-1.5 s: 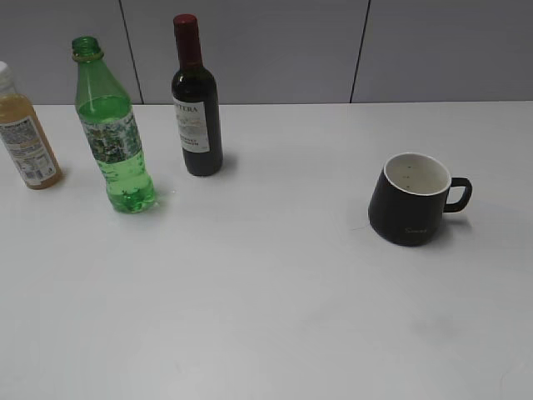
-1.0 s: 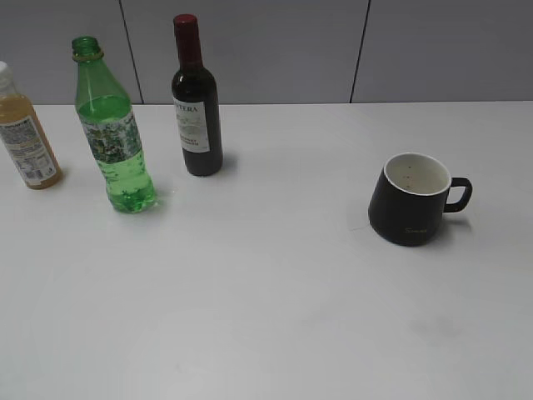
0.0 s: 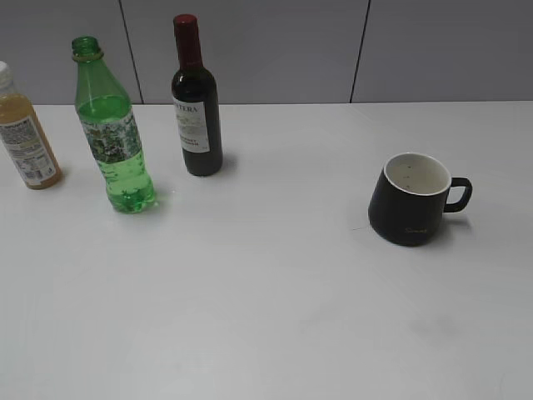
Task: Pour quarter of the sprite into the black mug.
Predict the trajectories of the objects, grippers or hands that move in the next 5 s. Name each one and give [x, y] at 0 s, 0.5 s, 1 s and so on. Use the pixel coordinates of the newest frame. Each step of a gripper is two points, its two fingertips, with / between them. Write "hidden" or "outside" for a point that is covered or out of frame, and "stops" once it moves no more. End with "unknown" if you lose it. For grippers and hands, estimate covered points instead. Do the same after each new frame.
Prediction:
robot's right gripper: outside outside outside [528, 140]/outside [523, 153]/outside [510, 203]/outside [500, 209]/outside [489, 211]/outside [481, 212]/outside [476, 209]/[527, 208] [470, 203]/[520, 202]

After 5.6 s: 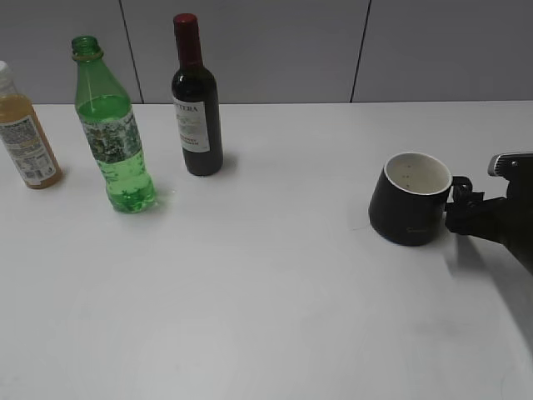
black mug: [413, 199] [409, 196] [406, 193] [404, 192] [405, 197] [403, 213] [401, 214] [399, 211] [379, 204] [308, 204] [227, 237]
robot's right gripper: [466, 194]/[515, 193] [454, 184]/[501, 181] [445, 186]/[491, 182] [450, 182]/[465, 180] [459, 195]/[463, 194] [453, 209]/[456, 209] [451, 208]/[455, 207] [454, 189]/[457, 189] [424, 183]/[427, 182] [341, 160]/[343, 159] [240, 182]/[241, 180]

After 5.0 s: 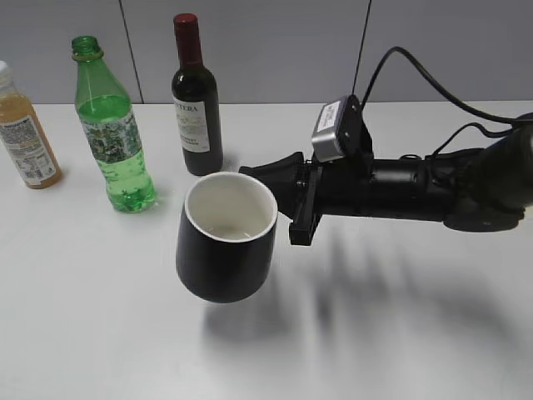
black mug: [227, 237] [198, 257] [190, 272] [192, 284] stops
robot's right gripper: [240, 182]/[241, 180] [204, 202]/[205, 199] [201, 222]/[202, 220] [202, 232]/[203, 229] [196, 227]/[202, 215] [220, 211]/[226, 199] [292, 153]/[301, 141] [414, 95]/[462, 73] [495, 72]/outside outside outside

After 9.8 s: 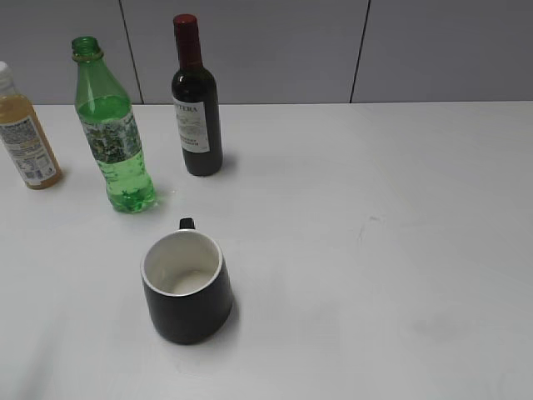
green Sprite bottle: [112, 132] [112, 132] [112, 132] [112, 132] [112, 132] [112, 132] [112, 132] [112, 132] [107, 131] [91, 133] [75, 134]
robot's left gripper: outside outside [17, 96]/[70, 106] [52, 135]/[106, 144] [62, 129]/[114, 135] [80, 128]/[130, 135] [97, 122]/[144, 128] [103, 130]/[148, 136] [110, 127]/[142, 132] [109, 127]/[141, 131] [70, 129]/[108, 133]

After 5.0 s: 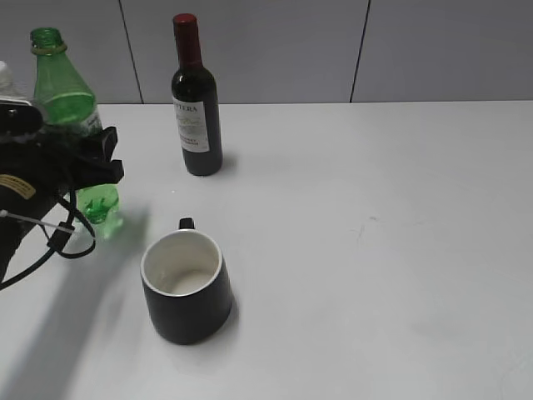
green Sprite bottle: [75, 134] [58, 175] [48, 195] [44, 198] [41, 203] [43, 209] [45, 216] [44, 216] [45, 215] stops
robot's left gripper: [70, 129]/[108, 133] [53, 161]/[95, 166] [37, 187]/[82, 194] [24, 186]/[71, 199] [26, 180]/[68, 205] [25, 176]/[58, 210] [19, 176]/[44, 214] [22, 175]/[39, 215] [26, 175]/[35, 215] [27, 175]/[33, 214] [24, 174]/[44, 212]

